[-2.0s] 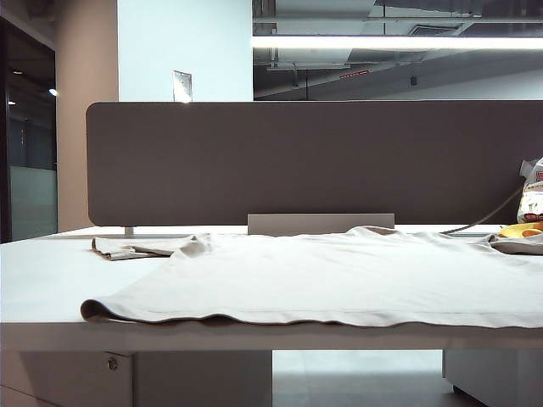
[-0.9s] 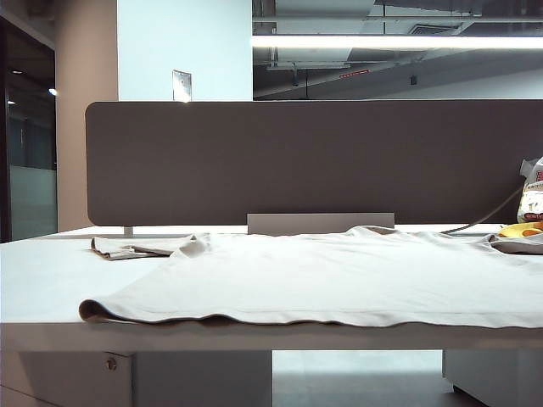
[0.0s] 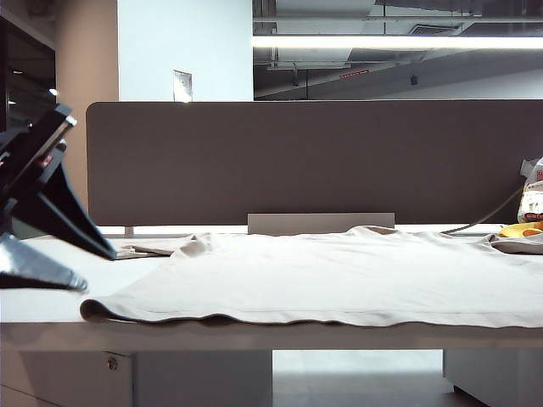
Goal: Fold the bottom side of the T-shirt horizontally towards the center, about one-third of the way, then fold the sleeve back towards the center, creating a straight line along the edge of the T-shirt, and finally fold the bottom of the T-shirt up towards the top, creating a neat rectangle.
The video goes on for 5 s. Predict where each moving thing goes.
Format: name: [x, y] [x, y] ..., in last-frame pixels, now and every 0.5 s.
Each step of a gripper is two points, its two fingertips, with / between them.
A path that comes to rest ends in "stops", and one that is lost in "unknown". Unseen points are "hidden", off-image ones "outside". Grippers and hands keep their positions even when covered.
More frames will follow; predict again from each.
beige T-shirt: [329, 270] [329, 270] [329, 270] [329, 270] [329, 270] [329, 270] [334, 261] [337, 244] [337, 250] [334, 243] [333, 247]
robot's left gripper: [83, 285]/[113, 257] [55, 322]/[113, 271] [51, 351]/[111, 299] [74, 343]/[129, 291] [107, 332]/[142, 296] [134, 298]/[137, 295] [164, 240]/[166, 237] [171, 191]/[174, 189] [165, 211]/[167, 209] [168, 185]/[170, 184] [185, 208]/[188, 207]
robot's right gripper: outside outside outside outside outside outside outside outside outside [527, 186]/[530, 189] [521, 201]/[523, 204]

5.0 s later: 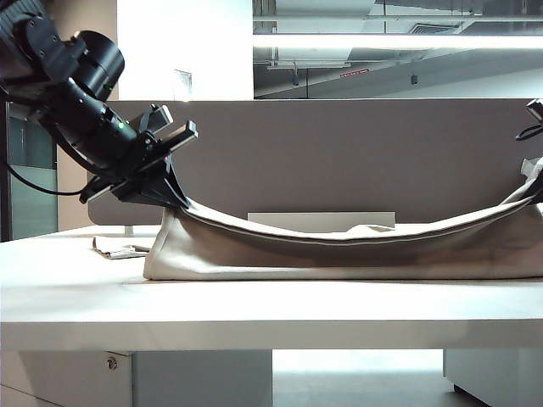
beige T-shirt: [333, 248] [331, 242] [328, 252] [327, 252] [327, 252] [327, 252] [327, 252] [327, 252] [327, 254] [327, 259] [325, 267]
robot's left gripper: [185, 207]/[187, 206] [185, 209]/[188, 208] [162, 215]/[207, 199] [140, 243]/[188, 219] [137, 256]/[188, 231] [151, 273]/[201, 250] [161, 274]/[197, 257] [174, 273]/[177, 272] [166, 279]/[168, 278] [144, 276]/[147, 275] [115, 298]/[118, 296]
robot's right gripper: [521, 201]/[524, 204] [507, 198]/[510, 200] [471, 173]/[505, 209] [510, 222]/outside [505, 232]/outside [508, 238]/outside [519, 255]/outside [534, 265]/[535, 266] [540, 275]/[541, 277] outside outside

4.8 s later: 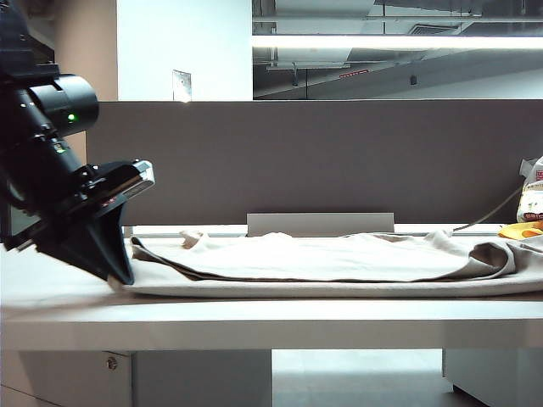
beige T-shirt: [327, 265] [322, 272] [319, 276] stops
robot's left gripper: [126, 287]/[129, 286] [89, 304]/[92, 303] [80, 305]/[100, 294] [83, 290]/[148, 253] [111, 207]/[168, 185] [108, 219]/[164, 201] [101, 240]/[153, 220] [90, 241]/[143, 221] [71, 242]/[126, 225] [40, 260]/[97, 244] [62, 261]/[113, 245]

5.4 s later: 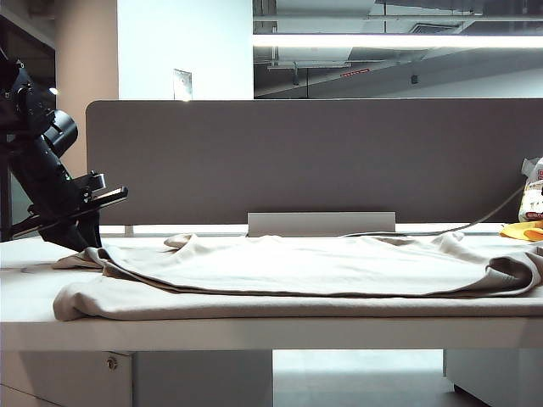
robot's left gripper: [95, 259]/[101, 257] [102, 253]/[104, 252] [169, 215]/[171, 214] [229, 209]/[232, 208] [243, 208]/[245, 206] [241, 207]/[277, 181] [245, 206]/[281, 178] [243, 209]/[280, 180] [208, 227]/[249, 199] [172, 140]/[202, 124] [128, 174]/[156, 161]
robot's right gripper: outside outside [511, 193]/[514, 194] [435, 191]/[437, 192] [391, 192]/[394, 193] [364, 181]/[387, 199] [376, 210]/[404, 222] [379, 212]/[409, 216] [410, 223]/[443, 226] [440, 173]/[478, 176] [492, 180]/[537, 187]

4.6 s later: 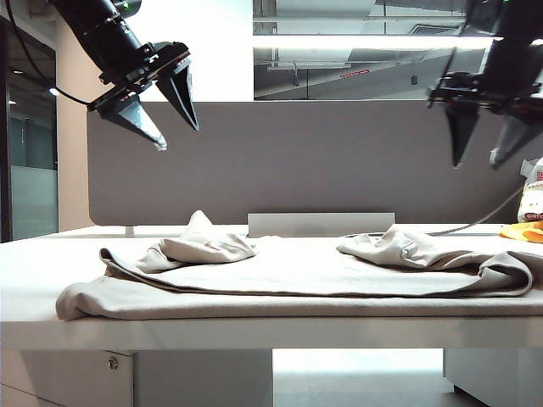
beige T-shirt: [319, 276] [319, 276] [319, 276] [319, 276] [319, 276] [319, 276] [319, 276] [320, 275] [323, 260] [324, 234] [323, 231]
robot's left gripper: [166, 145]/[197, 129] [114, 184]/[143, 171] [72, 254]/[108, 236] [50, 282]/[109, 257] [50, 289]/[109, 264] [55, 313]/[109, 291] [75, 315]/[97, 306] [84, 310]/[88, 309] [116, 253]/[119, 252] [135, 177]/[137, 177] [172, 183]/[174, 183]
robot's right gripper: [453, 166]/[492, 170] [500, 188]/outside outside outside outside outside outside outside outside [533, 169]/[537, 170] [490, 175]/[493, 177]

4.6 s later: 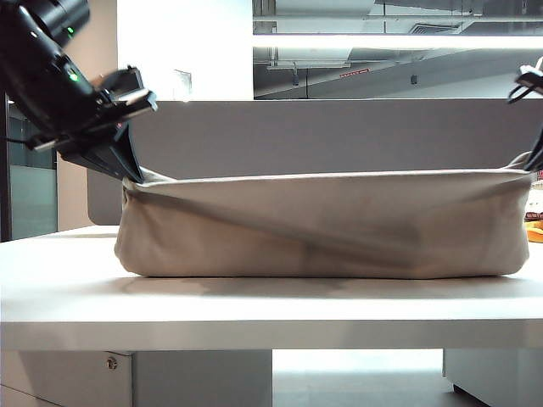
beige T-shirt: [324, 230] [323, 231] [321, 232] [320, 233] [316, 242] stops
robot's left gripper: [138, 181]/[140, 181] [175, 182]/[178, 182] [171, 198]/[173, 197] [168, 199]/[182, 198] [152, 202]/[194, 196] [163, 158]/[164, 158] [123, 103]/[125, 102] [71, 95]/[74, 94] outside outside outside
robot's right gripper: [525, 169]/[529, 170] [486, 173]/[489, 174] [477, 194]/[479, 195] [466, 183]/[481, 189] [433, 169]/[472, 188] [467, 188]/[469, 189] [486, 130]/[488, 131] [526, 128]/[528, 129] outside outside outside

